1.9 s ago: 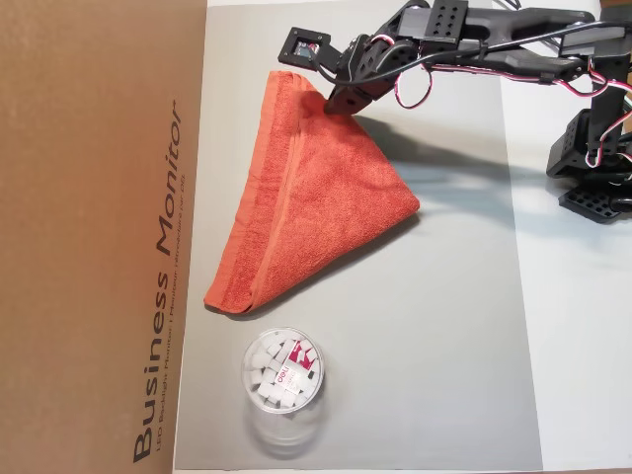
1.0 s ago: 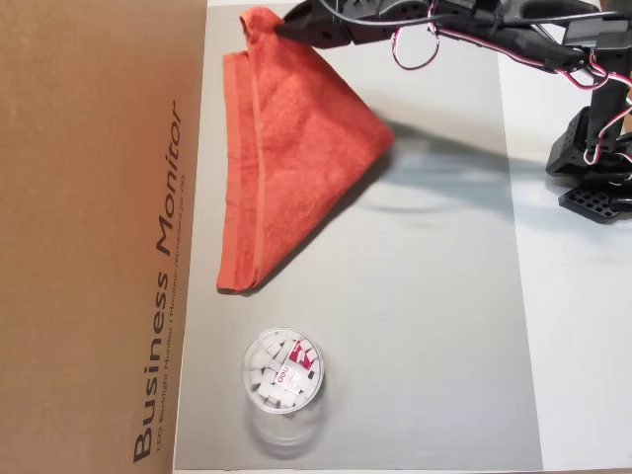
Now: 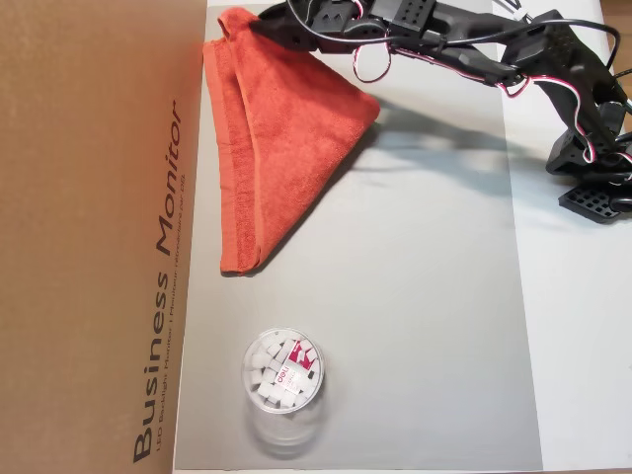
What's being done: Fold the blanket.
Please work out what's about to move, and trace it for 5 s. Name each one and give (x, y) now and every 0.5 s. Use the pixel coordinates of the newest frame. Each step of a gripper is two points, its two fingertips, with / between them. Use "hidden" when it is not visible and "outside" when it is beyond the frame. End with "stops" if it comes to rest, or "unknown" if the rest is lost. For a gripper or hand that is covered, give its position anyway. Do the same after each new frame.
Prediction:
orange towel: (281, 131) (281, 133) (281, 135) (281, 135) (281, 135) (282, 136) (283, 136) (293, 143) (315, 150) (340, 155) (350, 158)
gripper: (249, 21)/(250, 20) (252, 24)/(252, 24) (254, 28)/(260, 14) (252, 22)/(258, 8) (271, 80)/(271, 80) (299, 113)/(299, 113) (306, 121)/(306, 121) (322, 132)/(322, 132) (351, 142)/(351, 142) (378, 148)/(378, 148) (389, 147)/(389, 147)

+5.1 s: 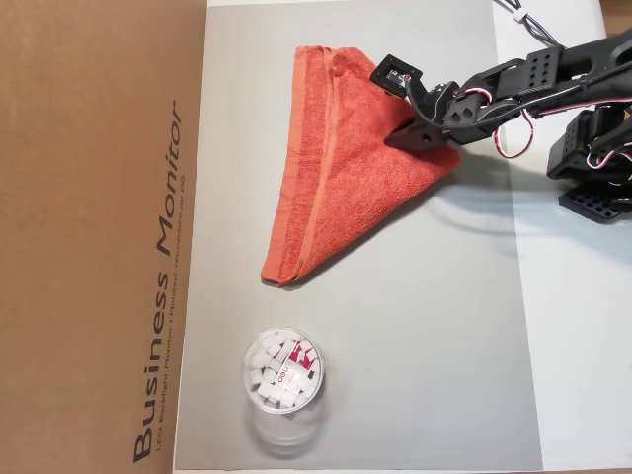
gripper: (389, 144)/(389, 144) (380, 100)/(380, 100) (385, 67)/(385, 67) (422, 125)/(422, 125) (463, 154)/(463, 154) (485, 168)/(485, 168) (486, 175)/(486, 175) (486, 175)/(486, 175) (484, 175)/(484, 175) (453, 173)/(453, 173) (471, 182)/(471, 182)

